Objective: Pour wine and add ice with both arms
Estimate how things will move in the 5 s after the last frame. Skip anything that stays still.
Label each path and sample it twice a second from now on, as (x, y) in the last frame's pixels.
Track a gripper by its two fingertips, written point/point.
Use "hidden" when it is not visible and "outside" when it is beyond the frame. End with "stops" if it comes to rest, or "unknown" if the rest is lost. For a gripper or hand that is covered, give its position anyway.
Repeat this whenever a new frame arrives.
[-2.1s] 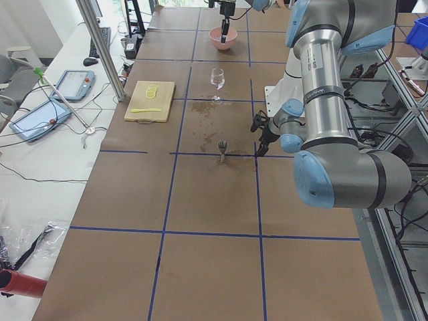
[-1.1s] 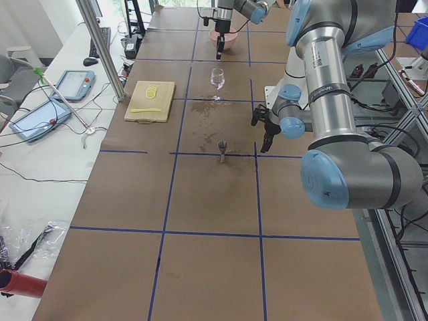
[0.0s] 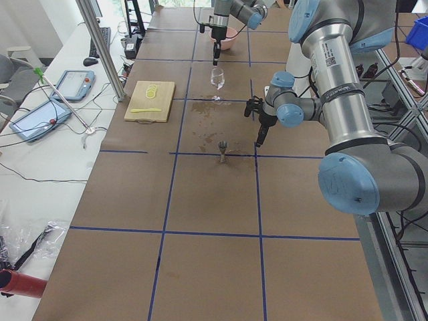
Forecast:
robot's left gripper: (257, 146)/(261, 133) (248, 145)/(254, 132) (229, 139)/(238, 127) (199, 130)/(211, 120) (178, 134)/(190, 121) (165, 149)/(175, 134) (161, 162)/(170, 145) (160, 183)/(169, 164) (173, 211)/(180, 189) (182, 226)/(188, 203) (184, 237)/(188, 213)
robot's right gripper: (214, 66)/(214, 65) (215, 66)/(214, 63) (216, 62)/(215, 58) (212, 52)/(213, 49) (202, 38)/(203, 34) (197, 28)/(196, 20) (193, 14)/(191, 6) (197, 4)/outside (201, 4)/outside (204, 4)/outside (205, 4)/outside

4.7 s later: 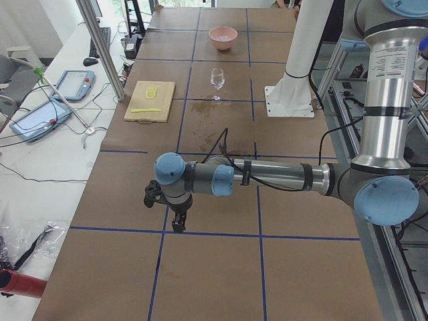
robot's left gripper: (183, 228)/(189, 205) (184, 241)/(187, 216) (181, 239)/(184, 214) (181, 239)/(183, 213) (181, 238)/(183, 213) (180, 238)/(183, 212) (179, 237)/(182, 212) (179, 236)/(182, 211) (180, 236)/(181, 211) (177, 235)/(179, 210) (175, 236)/(179, 211)

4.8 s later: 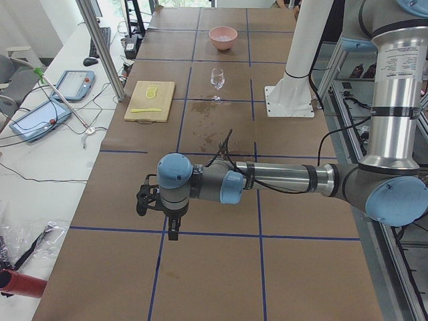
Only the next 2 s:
robot's left gripper: (175, 235)/(178, 210) (175, 238)/(181, 213) (178, 243)/(183, 218) stops

